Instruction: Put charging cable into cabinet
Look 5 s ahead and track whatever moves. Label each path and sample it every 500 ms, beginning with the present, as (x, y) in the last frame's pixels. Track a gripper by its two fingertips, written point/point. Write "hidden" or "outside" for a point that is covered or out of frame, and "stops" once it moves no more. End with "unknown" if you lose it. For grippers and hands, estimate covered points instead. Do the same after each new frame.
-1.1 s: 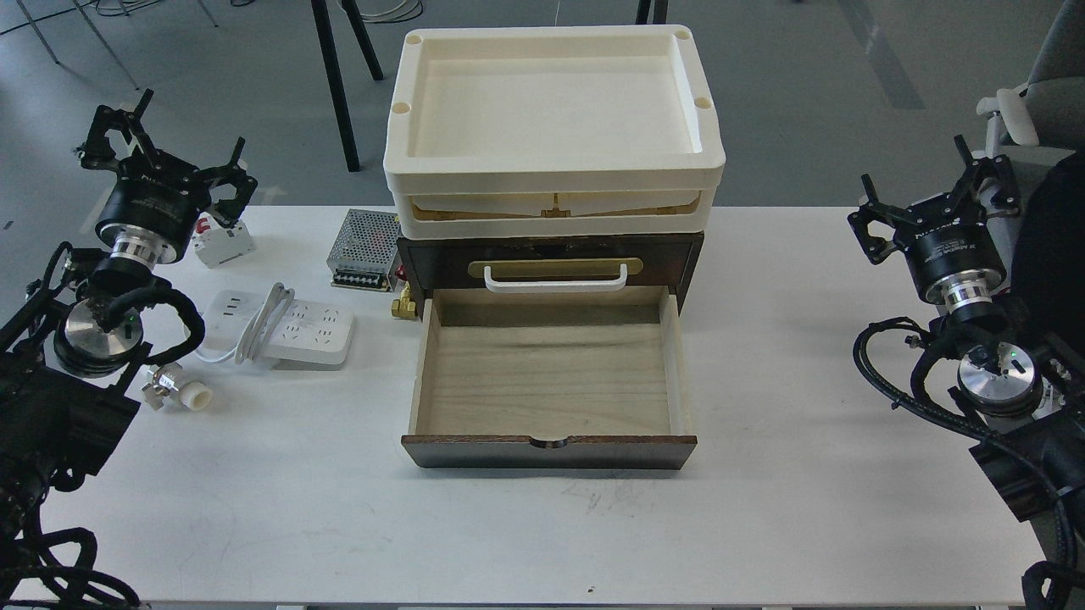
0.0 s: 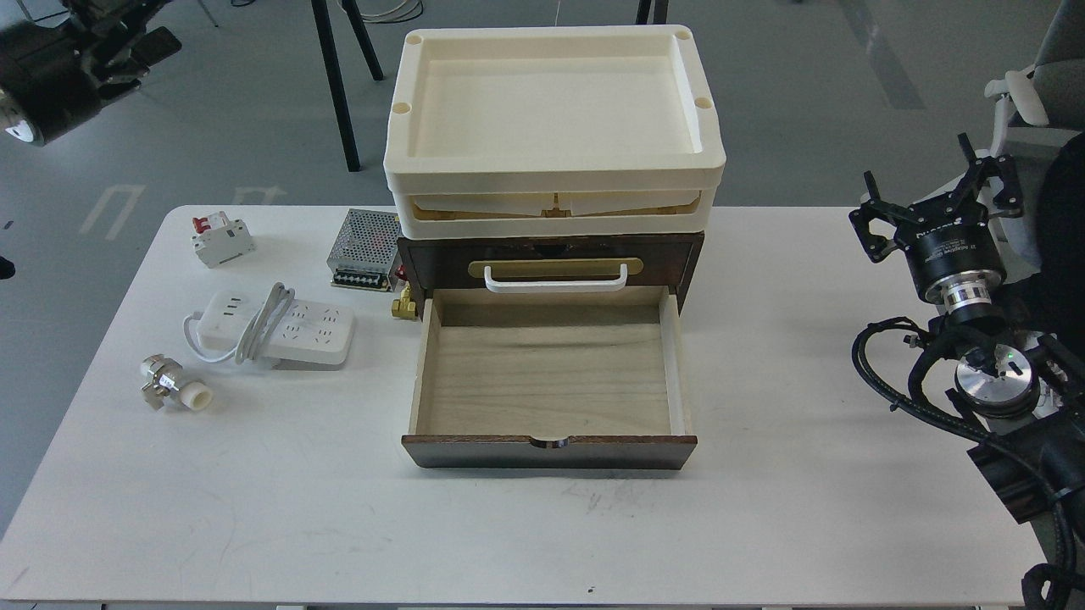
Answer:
white power strip with coiled cable: (276, 329) (276, 329) (276, 329) (274, 325) (256, 296) (307, 237) (453, 181) (612, 371) (596, 389) (563, 367) (539, 358)
robot's left gripper: (199, 7)/(179, 62) (285, 251)/(226, 243) (289, 312)/(240, 300) (269, 329)/(259, 326) (257, 303)/(254, 303) (116, 153)/(115, 153) (369, 84)/(368, 83) (599, 363)/(597, 360) (573, 376)/(571, 375) (542, 351)/(540, 350) (527, 353)/(523, 352)
robot's right gripper: (959, 145)/(871, 178) (957, 147)/(870, 180) (954, 147)/(868, 180) (954, 148)/(868, 181) (954, 148)/(868, 181) (953, 148)/(867, 181) (947, 150)/(862, 185) (944, 152)/(859, 186) (938, 153)/(855, 187) stops

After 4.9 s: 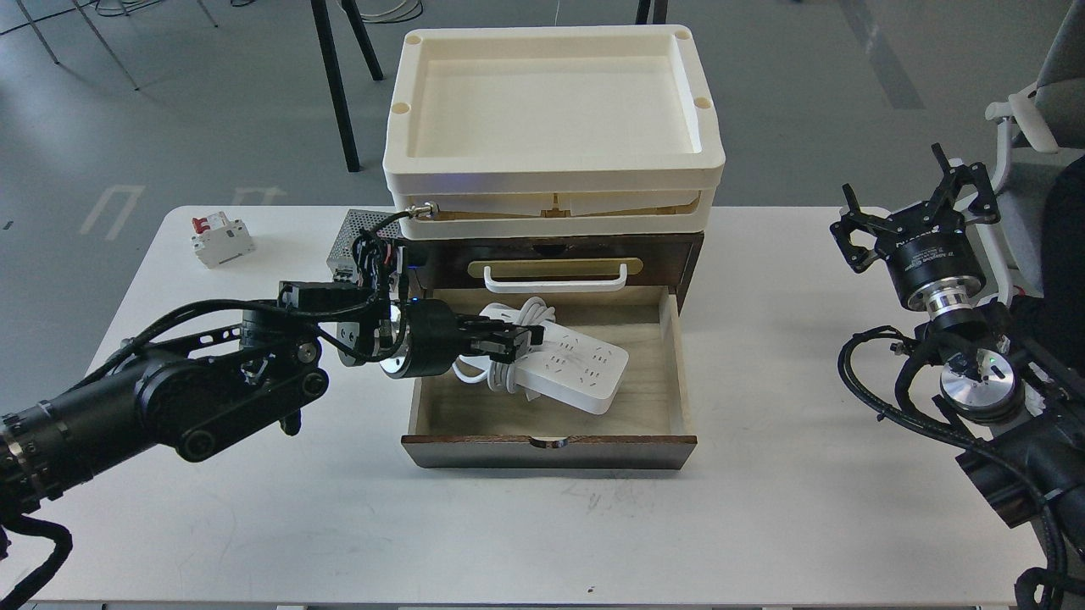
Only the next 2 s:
white power strip with coiled cable: (546, 358) (522, 358) (524, 371) stops
robot's left gripper: (527, 348)/(524, 347) (516, 351)/(488, 346) (559, 362)/(519, 350) outside/(565, 51) outside

